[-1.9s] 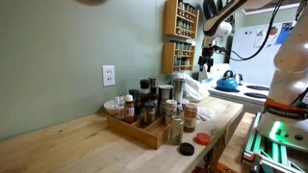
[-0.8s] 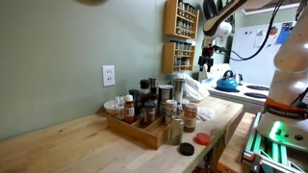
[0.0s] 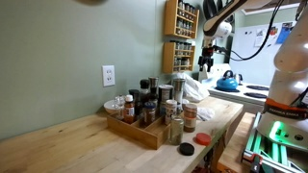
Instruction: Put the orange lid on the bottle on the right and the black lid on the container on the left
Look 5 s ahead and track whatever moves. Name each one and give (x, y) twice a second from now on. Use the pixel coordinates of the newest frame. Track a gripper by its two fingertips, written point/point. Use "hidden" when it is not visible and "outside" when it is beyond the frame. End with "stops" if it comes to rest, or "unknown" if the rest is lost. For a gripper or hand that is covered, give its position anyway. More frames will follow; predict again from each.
gripper: (208, 72)/(202, 72) (208, 72)/(201, 72) (203, 72)/(198, 72) (203, 72)/(198, 72) (193, 70)/(188, 68) (190, 71)/(186, 65) (190, 71)/(186, 65) (190, 71)/(186, 66) (200, 75)/(197, 70) (205, 77)/(203, 71) (205, 78)/(204, 72)

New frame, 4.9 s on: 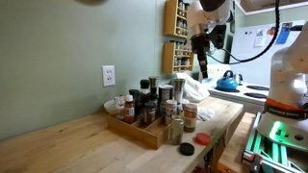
gripper: (206, 78)/(205, 72) (209, 86)/(209, 82) (205, 99)/(204, 100) (209, 106)/(206, 111) (208, 106)/(205, 110) (210, 114)/(206, 120) (209, 123)/(204, 130) (209, 128)/(203, 135) (208, 132)/(202, 140) (207, 134)/(201, 141) (207, 134)/(200, 142)

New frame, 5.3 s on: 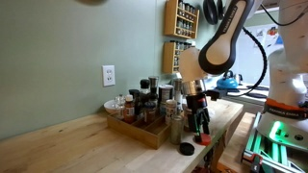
orange lid: (203, 139) (203, 140) (202, 140) (202, 141) (203, 141) (204, 134) (207, 123) (209, 112) (208, 106) (202, 102) (198, 100)
gripper: (206, 134)/(200, 141) (206, 135)/(199, 142) (205, 136)/(200, 142) (206, 133)/(198, 141) (205, 137)/(200, 142) (206, 136)/(200, 142) (213, 126)/(211, 132) (212, 109)/(211, 114) (209, 103)/(208, 107) (202, 99)/(201, 102) (198, 97)/(197, 102)

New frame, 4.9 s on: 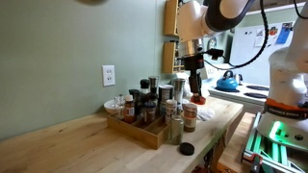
orange lid: (198, 100) (195, 101) (192, 103) (191, 104) stops
gripper: (199, 97)/(197, 101) (195, 99)/(194, 104) (193, 99)/(191, 104) (192, 100)/(191, 105) (192, 102)/(190, 106) (191, 102)/(189, 107) (191, 102)/(189, 107) (192, 102)/(190, 107) (192, 103)/(190, 108) (191, 97)/(187, 104) (195, 92)/(186, 95)

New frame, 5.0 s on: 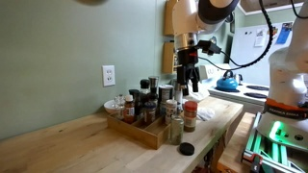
gripper: (195, 92)/(186, 95) (198, 92)/(189, 95) (201, 101)/(194, 108) (197, 111)/(189, 120) (194, 122)/(189, 134) (193, 123)/(187, 135) (193, 129)/(187, 141) (194, 134)/(187, 147) (193, 139)/(186, 151) (194, 141)/(186, 153) (193, 143)/(186, 154)

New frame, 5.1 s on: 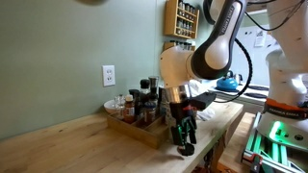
black lid: (187, 149) (187, 149) (187, 148) (194, 136) (195, 122) (187, 113) (181, 112) (179, 114) (176, 116) stops
gripper: (193, 143)/(186, 154) (192, 145)/(187, 153) (192, 145)/(187, 152) (197, 133)/(194, 141) (200, 118)/(199, 125) (189, 108)/(187, 115) (182, 108)/(180, 115) (178, 111)/(176, 118) (179, 112)/(177, 119) stops

